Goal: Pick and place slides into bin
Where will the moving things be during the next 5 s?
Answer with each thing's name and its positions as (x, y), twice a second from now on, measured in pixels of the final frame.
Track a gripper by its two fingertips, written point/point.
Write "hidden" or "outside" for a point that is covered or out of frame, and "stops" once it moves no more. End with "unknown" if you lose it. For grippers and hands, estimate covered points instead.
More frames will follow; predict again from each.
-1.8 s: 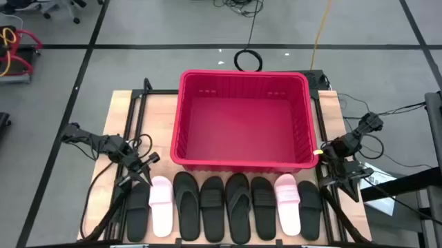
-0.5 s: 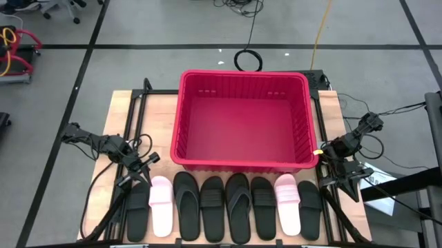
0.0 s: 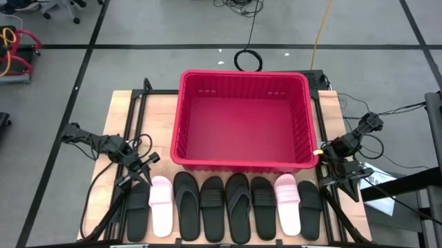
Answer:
robot's left gripper: (151, 187)/(150, 188) (150, 188)/(150, 188) (151, 187)/(150, 188) (151, 187)/(150, 188) (150, 188)/(150, 188) (151, 187)/(150, 188) (150, 188)/(150, 188) (151, 187)/(150, 188) (150, 188)/(150, 188) (148, 180)/(147, 182) (149, 159)/(148, 161)
robot's right gripper: (356, 203)/(356, 203) (359, 202)/(359, 202) (370, 197)/(370, 197) (379, 194)/(379, 194) (373, 187)/(373, 187) (328, 176)/(328, 176) (330, 170)/(330, 170) (281, 139)/(281, 139) (265, 106)/(265, 106) (265, 104)/(265, 104) (265, 109)/(265, 109)

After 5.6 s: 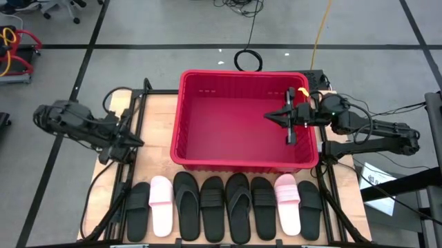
robot's left gripper: (147, 145)/(146, 146) (138, 154)/(138, 155) (142, 160)/(142, 161) (141, 167)/(141, 168) (140, 169)/(140, 170) (140, 168)/(140, 170) (136, 164)/(136, 170) (138, 164)/(136, 170) (142, 178)/(141, 183) (141, 184)/(140, 189) (143, 189)/(141, 194)

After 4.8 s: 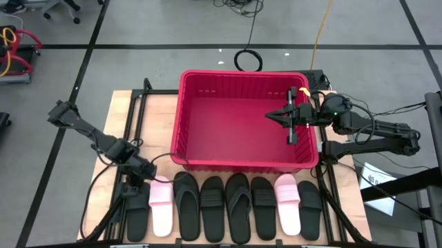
robot's left gripper: (142, 188)/(140, 194) (142, 194)/(141, 199) (142, 193)/(141, 198) (144, 192)/(144, 196) (144, 192)/(143, 197) (143, 198)/(143, 202) (140, 201)/(140, 206) (140, 205)/(140, 209) (138, 207)/(138, 211) (138, 209)/(138, 209) (139, 211)/(139, 211)

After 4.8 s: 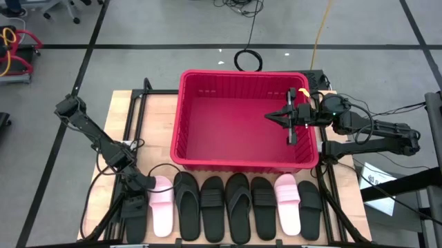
black slide sandal: (136, 215) (136, 216) (141, 214) (155, 207) (170, 172) (178, 126) (191, 109) (197, 111) (203, 118) (203, 122) (203, 122)
robot's left gripper: (138, 210)/(138, 210) (137, 212)/(137, 212) (139, 212)/(139, 212) (148, 204)/(148, 204) (161, 169)/(161, 169) (168, 131)/(168, 131) (191, 114)/(191, 115) (196, 114)/(196, 114) (201, 121)/(201, 122) (205, 124)/(205, 124) (205, 121)/(205, 121)

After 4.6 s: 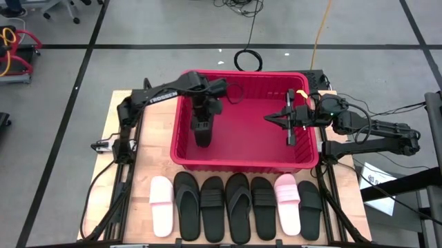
robot's left gripper: (205, 124)/(205, 124) (206, 120)/(206, 120) (206, 117)/(206, 117) (207, 115)/(207, 117) (208, 114)/(208, 116) (208, 112)/(209, 116) (206, 110)/(207, 116) (206, 108)/(207, 115) (204, 110)/(205, 116) (203, 115)/(203, 121) (203, 113)/(204, 119)

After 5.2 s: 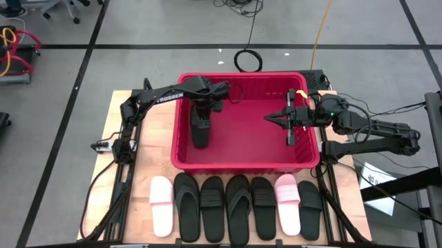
robot's left gripper: (203, 112)/(203, 119) (205, 115)/(205, 121) (205, 116)/(205, 122) (205, 119)/(205, 120) (205, 125)/(205, 125) (205, 129)/(205, 129) (204, 126)/(204, 127) (202, 120)/(201, 126) (199, 115)/(199, 122) (198, 115)/(199, 122) (203, 105)/(204, 112)

